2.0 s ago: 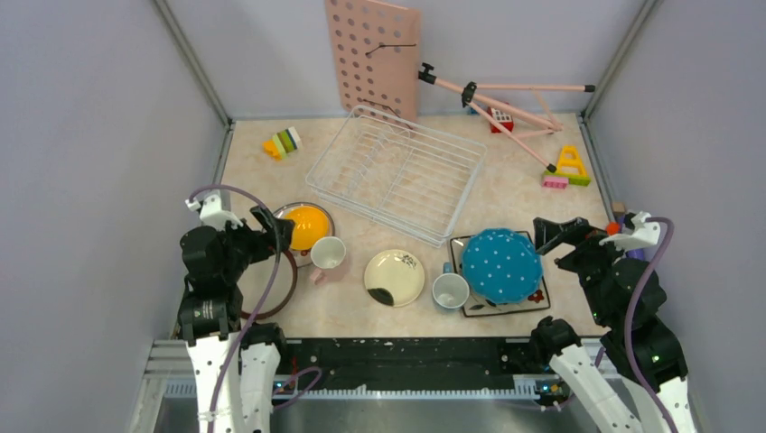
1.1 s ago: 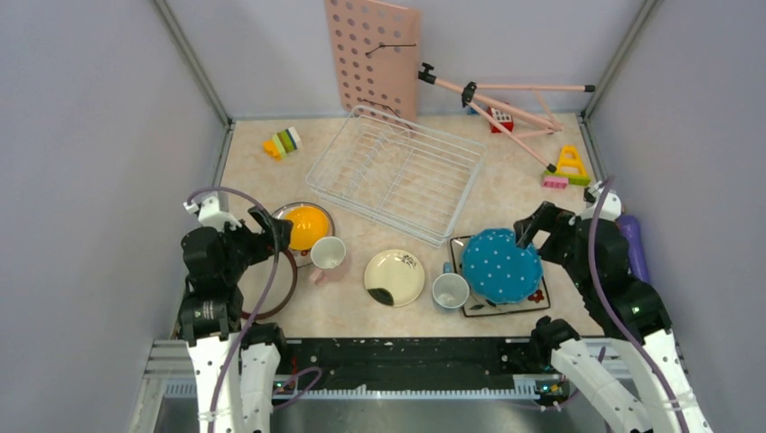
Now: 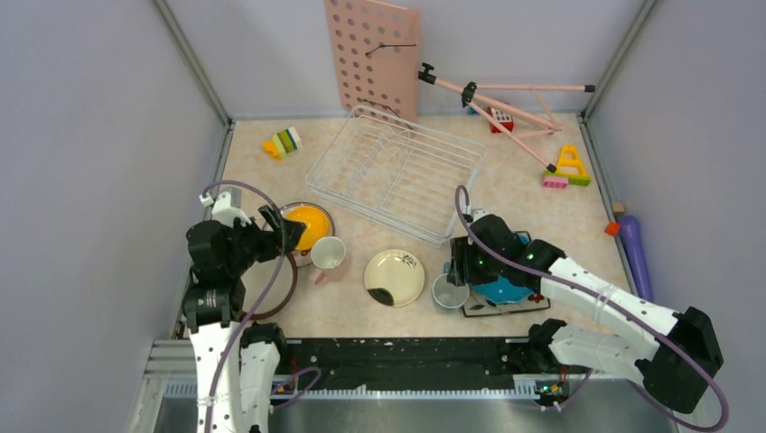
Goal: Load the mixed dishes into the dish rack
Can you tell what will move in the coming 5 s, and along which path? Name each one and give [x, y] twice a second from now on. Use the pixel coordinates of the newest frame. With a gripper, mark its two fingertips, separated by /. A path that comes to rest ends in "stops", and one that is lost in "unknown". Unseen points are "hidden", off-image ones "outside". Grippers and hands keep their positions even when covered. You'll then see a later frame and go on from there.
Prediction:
blue mug: [450, 291] [443, 281] [443, 270] [437, 265] [409, 238] [381, 211] [372, 205] [370, 201] [378, 190] [403, 165] [426, 172]
robot's left gripper: [277, 233]/[303, 224] [280, 231]/[305, 223] [281, 231]/[306, 223] [283, 232]/[307, 224] [319, 224]/[326, 210] [355, 220]/[349, 192] [365, 215]/[353, 183] [366, 210]/[359, 191] [364, 201]/[366, 179] [386, 153]/[409, 144] [417, 163]/[439, 169]
robot's right gripper: [449, 278]/[465, 276] [457, 276]/[458, 275] [458, 265]/[459, 265] [460, 268]/[461, 268] [429, 239]/[430, 239] [398, 203]/[399, 203] [391, 197]/[392, 197] [386, 196]/[387, 196] [432, 175]/[447, 178] [472, 188]/[499, 193] [501, 192]/[531, 197]

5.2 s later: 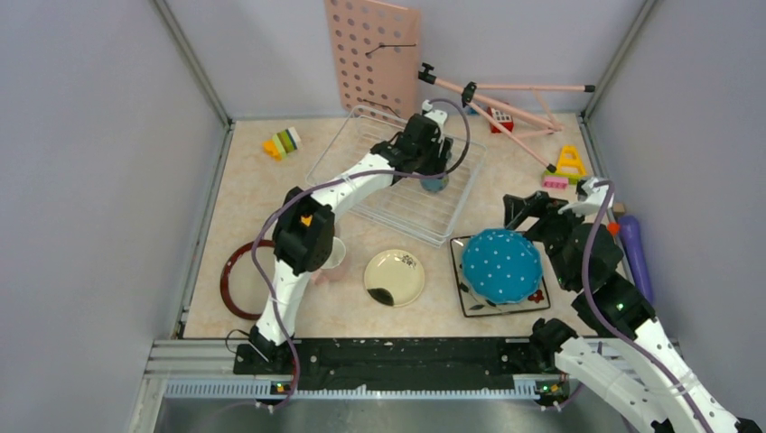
blue mug: [434, 175] [457, 180] [457, 185] [456, 187] [457, 186] [458, 184] [460, 181] stops
robot's left gripper: [423, 162]/[444, 168] [446, 167]/[466, 178] [445, 163]/[472, 176] [438, 161]/[463, 172] [438, 172]/[454, 179] [448, 169]/[461, 174] [449, 161]/[463, 165] [439, 156]/[468, 163] [420, 145]/[452, 151] [412, 171]/[441, 177] [406, 177]/[436, 183]
robot's right gripper: [507, 195]/[538, 200] [510, 200]/[543, 205] [505, 213]/[540, 219] [497, 230]/[529, 237] [495, 233]/[526, 241] [495, 233]/[526, 241] [495, 233]/[526, 241] [501, 241]/[535, 259] [509, 279]/[533, 301] [513, 290]/[521, 299] [521, 288]/[521, 288]

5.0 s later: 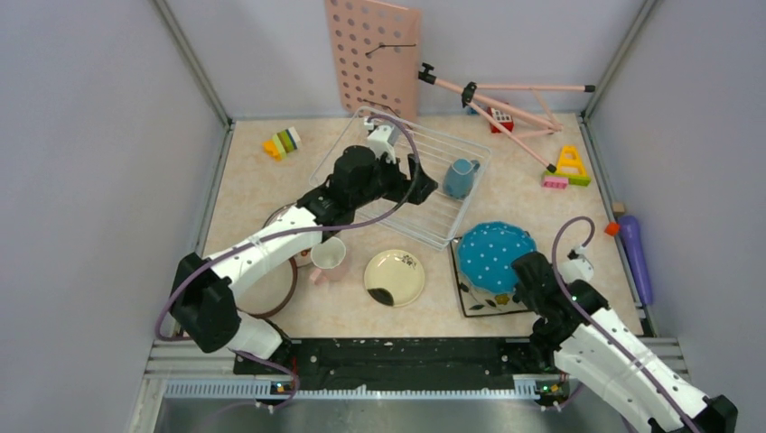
blue polka-dot plate: [497, 257] [501, 264] [488, 265] [483, 265] [482, 263] [484, 261] [489, 265] [519, 255] [489, 201] [448, 154] [422, 129]
robot's left gripper: [407, 177]/[436, 183] [437, 188]/[458, 195] [455, 245]/[471, 265] [459, 268]/[459, 302] [463, 278]/[460, 304] [472, 289]/[472, 290] [475, 294]/[474, 295] [478, 273]/[477, 315] [427, 239]/[452, 268] [357, 229]/[390, 240] [339, 229]/[373, 236]
robot's right gripper: [521, 286]/[522, 287] [535, 277]/[535, 278] [520, 284]/[520, 285] [509, 283]/[509, 284] [506, 284]/[507, 285] [500, 264]/[519, 287] [502, 275]/[509, 285] [541, 273]/[544, 277] [555, 204]/[560, 206] [466, 151]/[472, 149] [438, 121]/[442, 118]

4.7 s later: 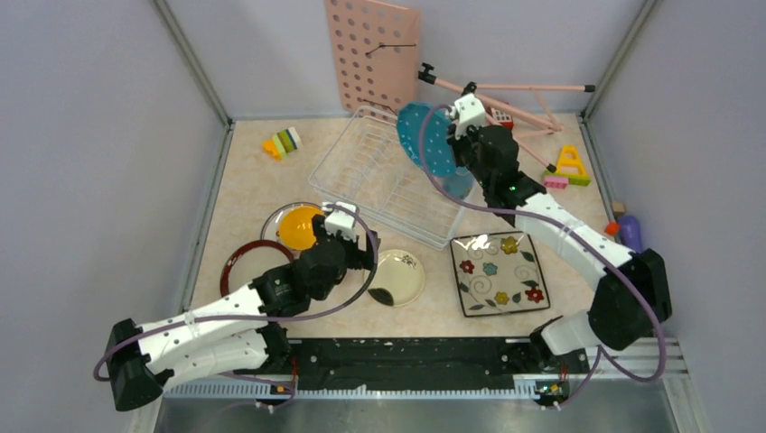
blue polka-dot plate: [430, 140] [414, 119] [401, 114] [397, 122] [395, 130] stops
robot's left gripper: [345, 229]/[378, 239] [336, 228]/[371, 234] [325, 229]/[359, 232] [326, 229]/[360, 232] [328, 230]/[363, 234] [342, 233]/[375, 243] [370, 246]/[396, 266] [397, 263]/[415, 290] [444, 277]/[452, 313] [464, 302]/[460, 335] [479, 299]/[474, 324]
robot's right gripper: [450, 134]/[455, 132] [433, 112]/[437, 109] [420, 108]/[424, 105] [414, 119]/[418, 116] [409, 119]/[425, 108] [422, 97]/[448, 90] [461, 146]/[488, 150] [500, 233]/[524, 254] [508, 275]/[531, 305] [538, 257]/[559, 292] [548, 254]/[569, 290]

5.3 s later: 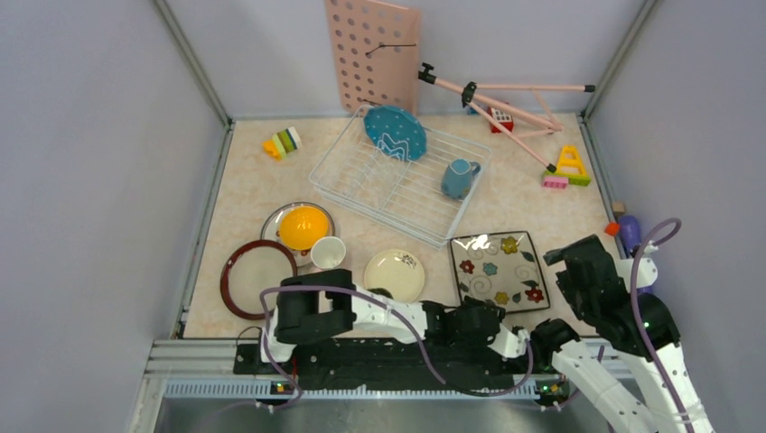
square floral plate: [499, 274] [501, 261] [498, 254] [495, 254] [499, 255] [533, 241] [517, 210] [469, 176] [441, 143] [421, 128] [406, 127]
robot's left gripper: [483, 303]/[481, 318] [482, 294]/[482, 295] [484, 284]/[484, 285] [481, 284]/[481, 284] [478, 284]/[481, 293] [471, 260]/[480, 281] [403, 221]/[422, 240] [370, 227]/[393, 239] [337, 230]/[362, 235] [327, 231]/[351, 233] [327, 230]/[352, 232]
robot's right gripper: [552, 253]/[572, 288] [542, 266]/[562, 301] [516, 262]/[525, 295] [510, 275]/[514, 290] [515, 277]/[515, 278] [560, 267]/[561, 268] [559, 208]/[560, 209] [494, 165]/[495, 165] [465, 128]/[466, 127] [427, 116]/[428, 116] [417, 108]/[417, 107]

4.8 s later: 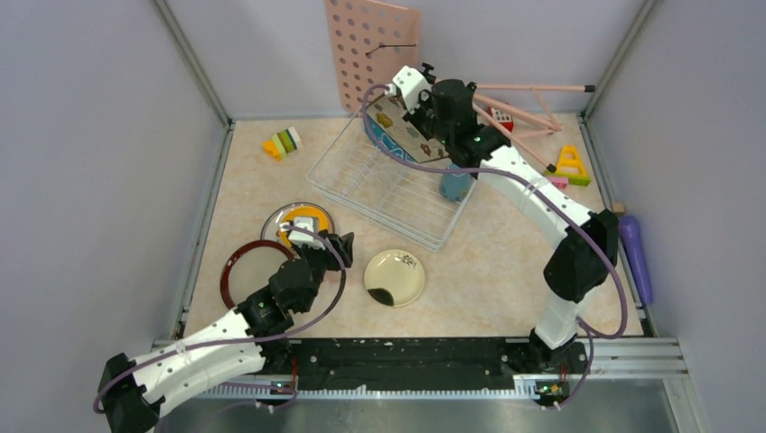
square floral plate: [409, 128] [402, 129] [396, 133] [393, 132] [394, 141] [398, 146] [396, 144] [396, 144] [395, 144] [393, 137] [389, 131]
robot's right gripper: [416, 111]/[417, 110] [409, 108]/[410, 107] [394, 119]/[394, 118] [387, 118]/[388, 118] [388, 123]/[389, 122] [378, 113]/[391, 92] [377, 112]/[391, 92] [387, 115]/[404, 93] [421, 148]/[438, 128] [416, 138]/[418, 135] [414, 128]/[415, 127]

